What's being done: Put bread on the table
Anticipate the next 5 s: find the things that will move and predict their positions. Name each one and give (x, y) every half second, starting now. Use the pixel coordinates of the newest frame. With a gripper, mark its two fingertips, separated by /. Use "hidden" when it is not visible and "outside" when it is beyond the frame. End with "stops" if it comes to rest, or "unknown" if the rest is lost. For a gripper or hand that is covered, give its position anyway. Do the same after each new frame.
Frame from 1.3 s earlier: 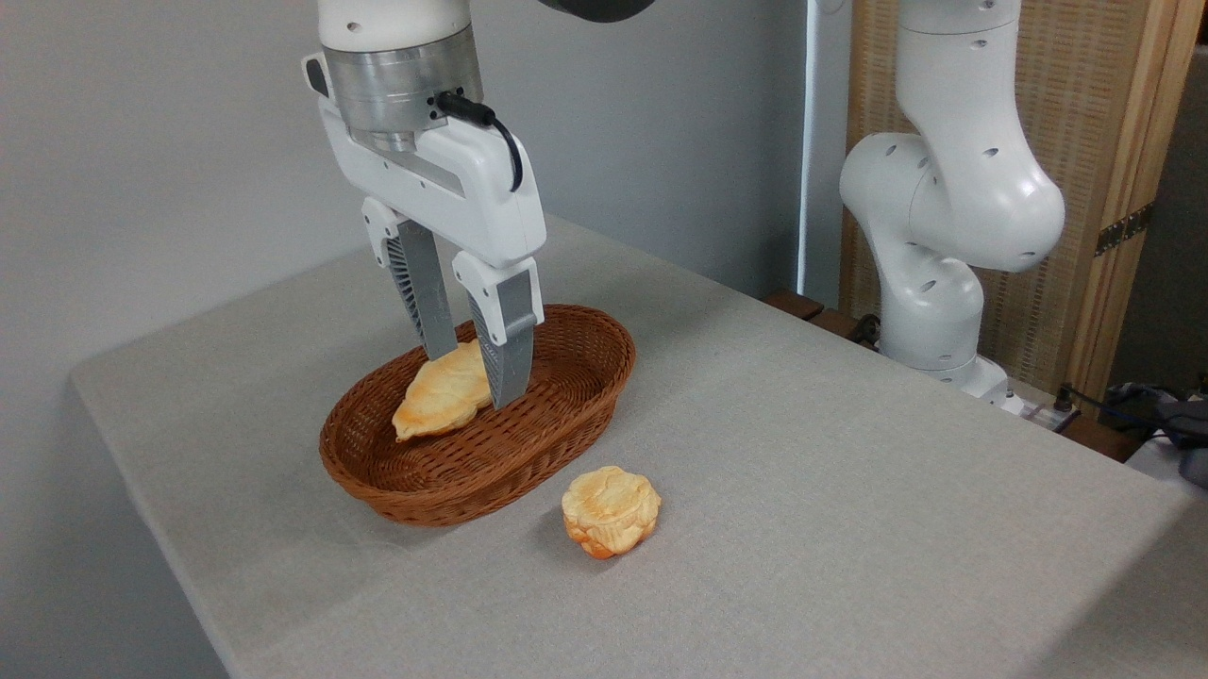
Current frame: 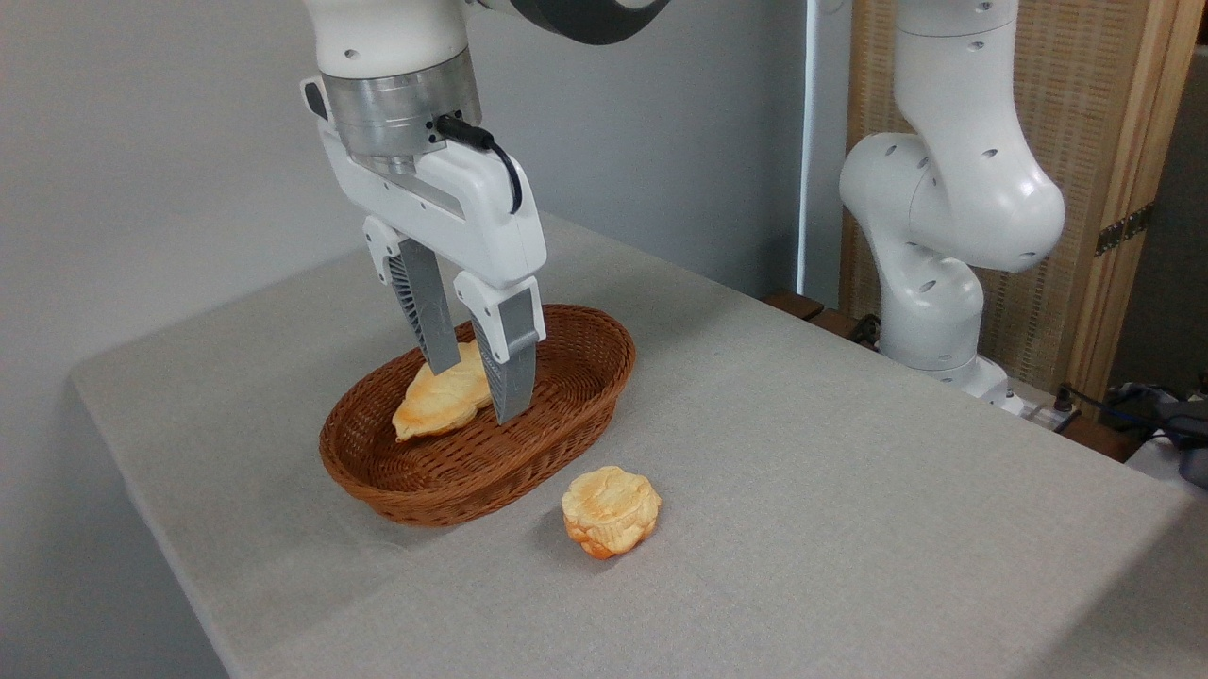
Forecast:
robot gripper: (444, 372)/(511, 419) (443, 377)/(507, 425) (442, 383)/(503, 431) (442, 389)/(498, 438) (409, 368)/(476, 402) (408, 358)/(473, 378) (405, 366)/(468, 381) (399, 377)/(461, 390) (394, 388)/(454, 400) (400, 399)/(451, 408) (408, 410)/(449, 416)

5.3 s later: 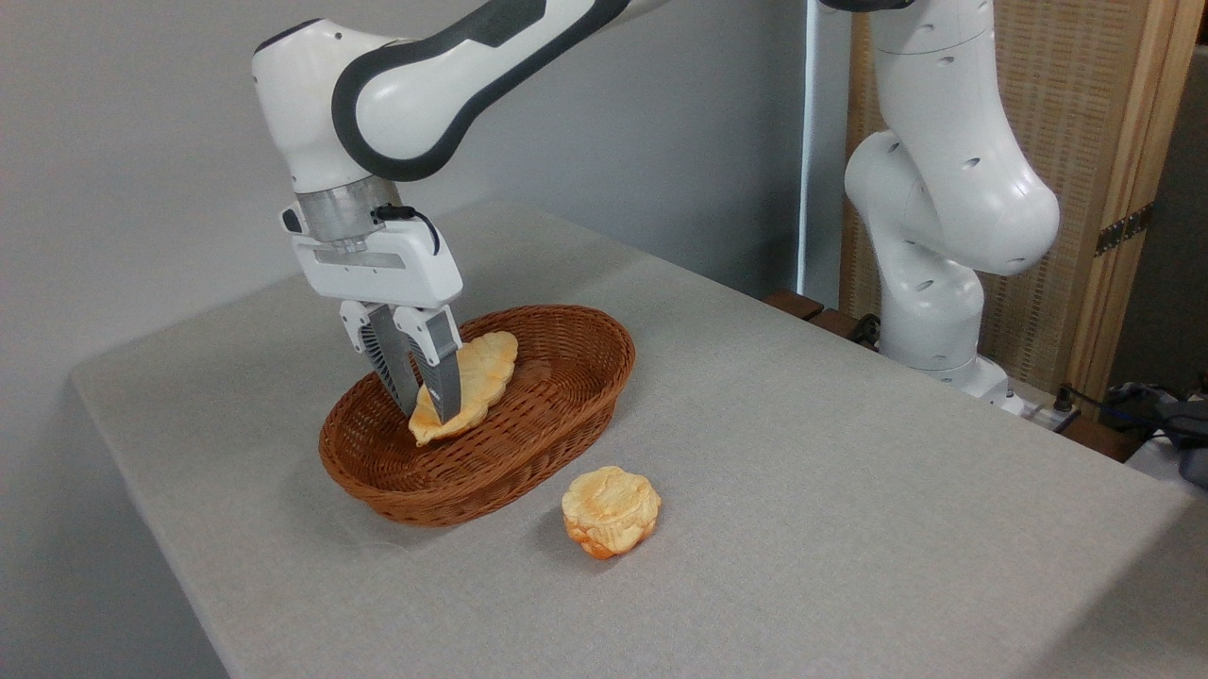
long golden bread: (464, 387) (464, 387) (464, 387) (462, 384) (459, 381) (481, 385) (528, 408) (573, 430) (610, 445) (621, 450) (624, 509)
robot gripper: (413, 417)/(447, 421) (417, 415)/(442, 420) (421, 413)/(436, 419) (417, 407)/(432, 413) (412, 401)/(427, 407) (433, 404)/(449, 412) (470, 429)/(488, 438) (510, 453)/(529, 463) (546, 470)/(564, 481) (558, 462)/(578, 476) (548, 455)/(590, 485)

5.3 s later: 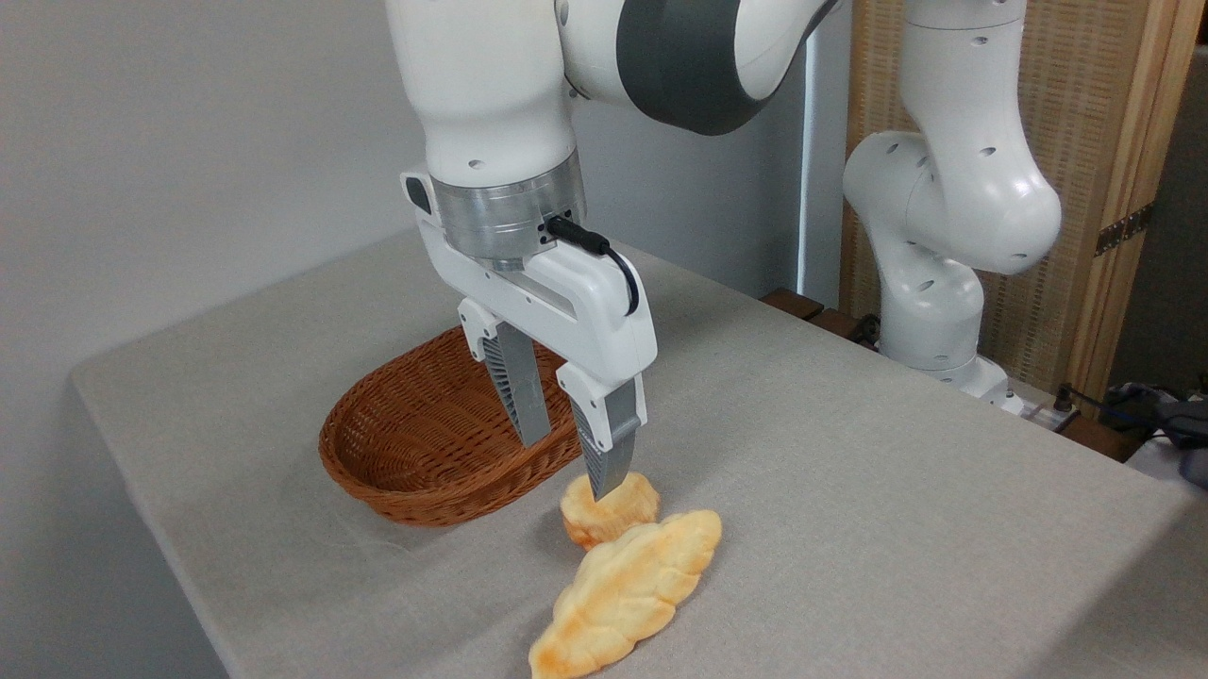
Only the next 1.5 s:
robot gripper: (534, 443)/(606, 496) (528, 439)/(602, 494) (484, 377)/(556, 428) (458, 346)/(528, 394)

